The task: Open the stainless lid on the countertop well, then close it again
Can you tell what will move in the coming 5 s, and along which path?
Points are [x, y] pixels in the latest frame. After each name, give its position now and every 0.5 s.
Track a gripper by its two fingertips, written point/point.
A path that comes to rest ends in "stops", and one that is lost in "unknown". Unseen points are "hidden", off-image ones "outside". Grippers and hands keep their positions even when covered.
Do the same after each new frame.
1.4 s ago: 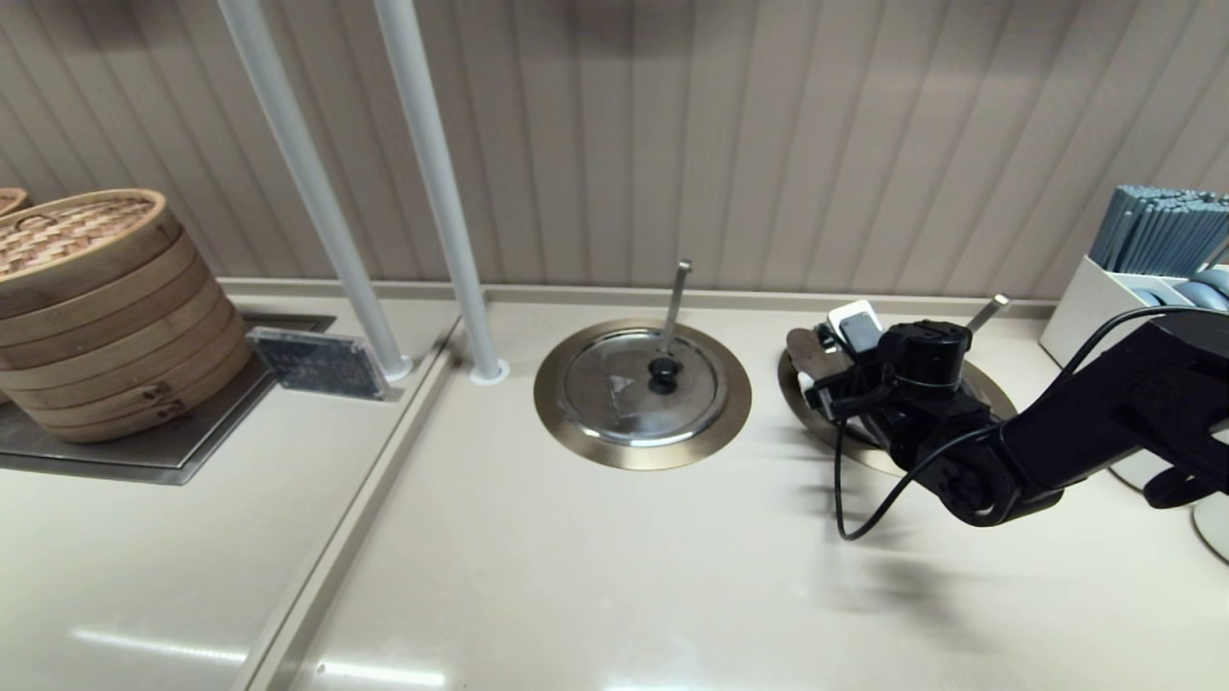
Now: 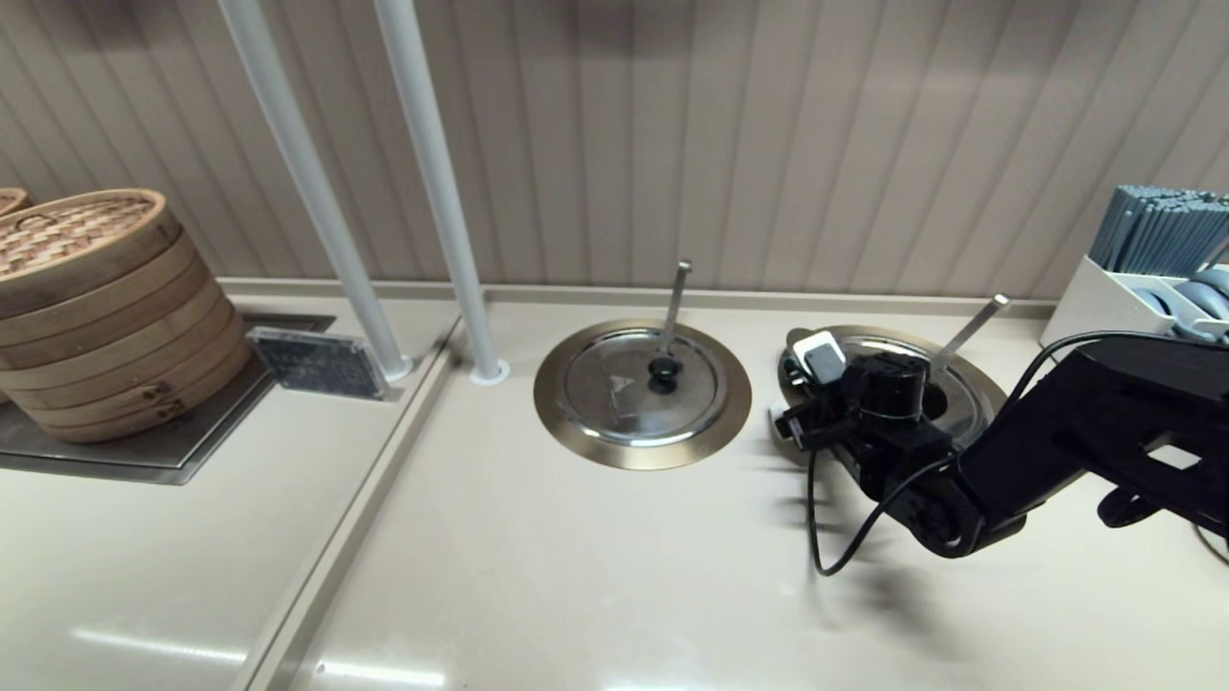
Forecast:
robot's right gripper: [776, 405]/[849, 372] [788, 390]/[861, 361] [793, 376]/[868, 349] [799, 370]/[876, 344] [807, 361]/[885, 336] [821, 347]/[902, 323] [846, 341]/[931, 316] [866, 329]/[955, 305] [892, 325]/[985, 301] [922, 332]/[1018, 307] [917, 328]/[1013, 311]

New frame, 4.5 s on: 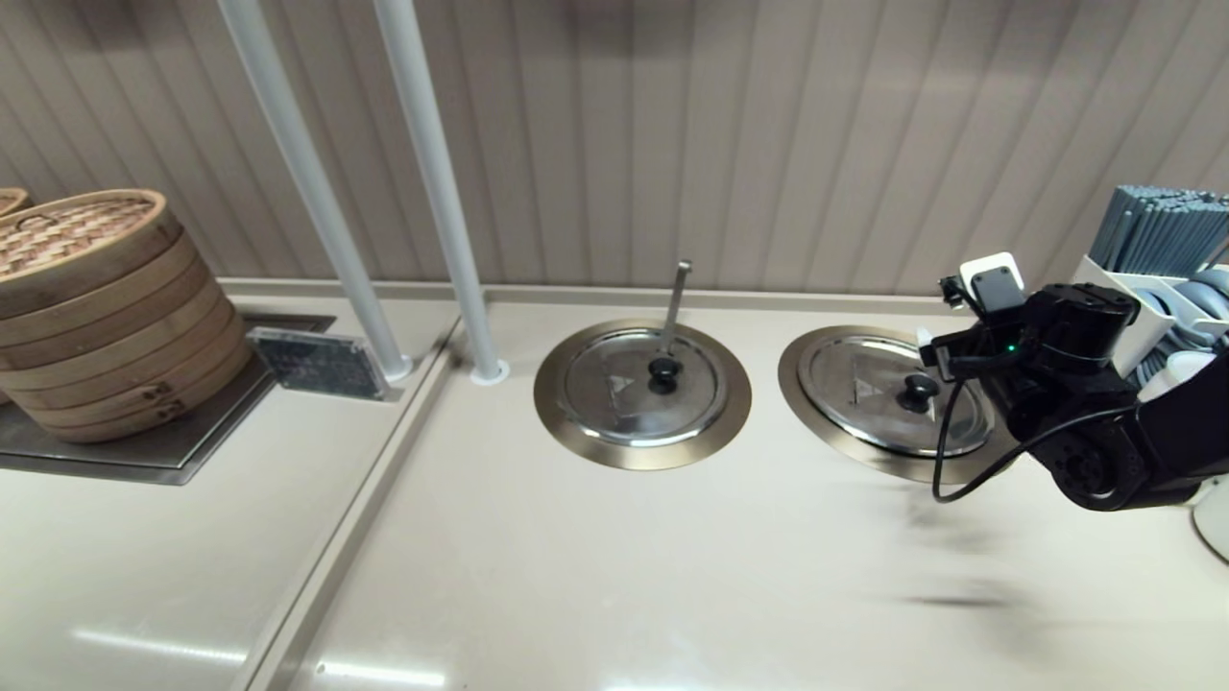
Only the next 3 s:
robot's right gripper: [923, 331]/[1019, 306] [916, 328]/[1012, 312] [926, 338]/[996, 336] [1148, 400]/[1151, 400] outside outside outside

